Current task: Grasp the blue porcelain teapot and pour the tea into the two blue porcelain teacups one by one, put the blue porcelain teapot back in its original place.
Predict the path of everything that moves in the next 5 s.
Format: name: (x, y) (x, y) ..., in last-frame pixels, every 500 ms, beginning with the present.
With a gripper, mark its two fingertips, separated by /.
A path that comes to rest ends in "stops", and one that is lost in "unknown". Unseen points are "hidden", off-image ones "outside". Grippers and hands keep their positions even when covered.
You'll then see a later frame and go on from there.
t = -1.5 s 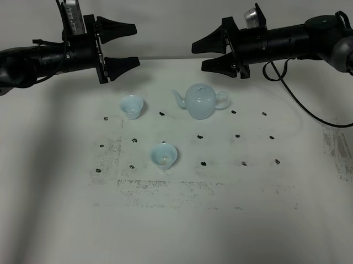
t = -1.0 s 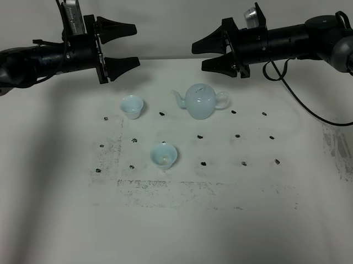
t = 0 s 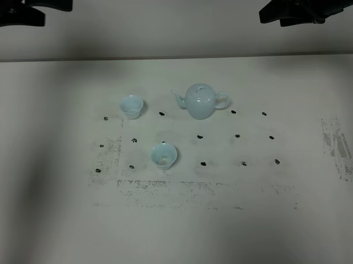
left gripper: (72, 6)/(45, 20) (50, 50)/(35, 61) (28, 94)/(25, 103) outside outside outside outside outside outside outside outside
right gripper: (260, 18)/(280, 22) (272, 38)/(293, 40) (283, 58)/(306, 58) (283, 58)/(306, 58) (283, 57)/(306, 57) (283, 57)/(306, 57) (283, 57)/(306, 56) (283, 56)/(306, 56) (262, 48)/(283, 49) (237, 52)/(253, 54) (231, 75)/(244, 72)

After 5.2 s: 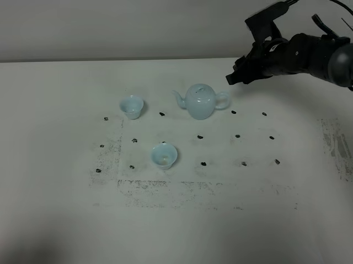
right gripper: (228, 80)/(243, 80) (222, 84)/(237, 87) (215, 92)/(231, 97) (211, 103)/(228, 109) (225, 102)/(240, 108) (220, 108)/(235, 121) (211, 121)/(230, 117) (208, 125)/(228, 116) (205, 125)/(225, 116) (202, 123)/(222, 114) (201, 123)/(221, 114)

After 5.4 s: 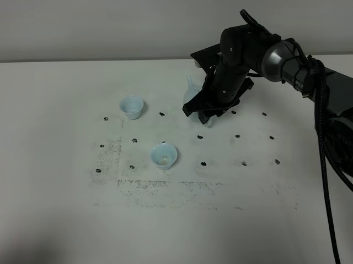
blue porcelain teapot: (199, 103) (199, 103) (200, 103) (200, 103) (201, 103) (198, 103) (192, 102) (190, 99) (189, 98) (189, 97) (187, 94)
right gripper: (204, 122)/(220, 115) (206, 122)/(218, 117) (210, 122)/(217, 118) (211, 122)/(217, 118) (211, 122)/(217, 119) (209, 120)/(215, 117) (203, 114)/(208, 112) (201, 112)/(206, 109) (200, 109)/(205, 106) (199, 107)/(205, 105) (197, 103)/(202, 101)

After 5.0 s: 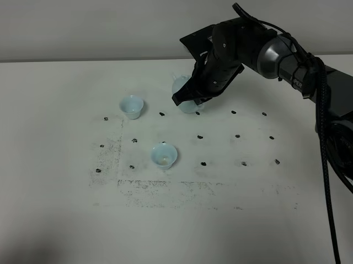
blue porcelain teapot: (187, 94) (175, 71) (169, 65) (167, 71) (166, 78) (164, 78) (159, 76) (158, 79) (158, 81) (158, 81) (160, 79)
right gripper: (197, 103)/(202, 101) (192, 80)/(197, 77) (188, 72)/(193, 68) (186, 74)/(190, 70) (185, 76)/(187, 73) (183, 75)/(184, 71) (177, 72)/(178, 68) (175, 74)/(176, 70) (175, 76)/(176, 72) (175, 74)/(176, 70) (177, 72)/(176, 68)

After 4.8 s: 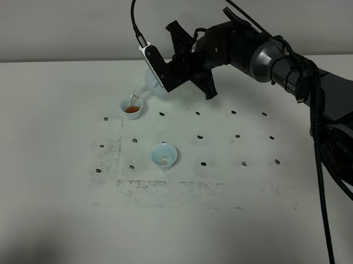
blue porcelain teapot: (159, 80) (160, 78) (160, 76) (160, 76) (160, 76) (160, 76) (161, 78) (157, 79) (151, 67) (154, 72) (156, 84)
right gripper: (176, 73)/(176, 69) (177, 70)/(176, 66) (176, 68)/(176, 64) (176, 68)/(176, 64) (176, 68)/(176, 64) (177, 68)/(176, 64) (177, 70)/(177, 66) (174, 74)/(175, 70) (169, 69)/(172, 65) (172, 79)/(176, 75) (172, 91)/(176, 87)

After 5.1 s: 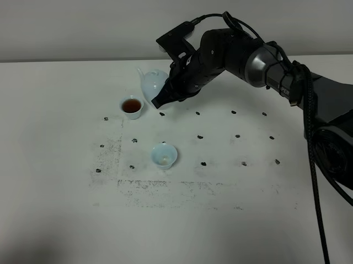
blue porcelain teapot: (156, 86) (159, 81) (190, 94) (205, 120) (201, 130) (198, 132) (196, 134) (194, 133) (193, 131) (193, 129) (192, 127)
right gripper: (172, 93)/(176, 89) (175, 88)/(179, 84) (208, 102)/(213, 98) (222, 125)/(226, 120) (221, 128)/(223, 123) (219, 128)/(220, 123) (216, 128)/(217, 124) (214, 126)/(214, 122) (213, 122)/(213, 118) (212, 119)/(211, 115) (210, 116)/(209, 111)

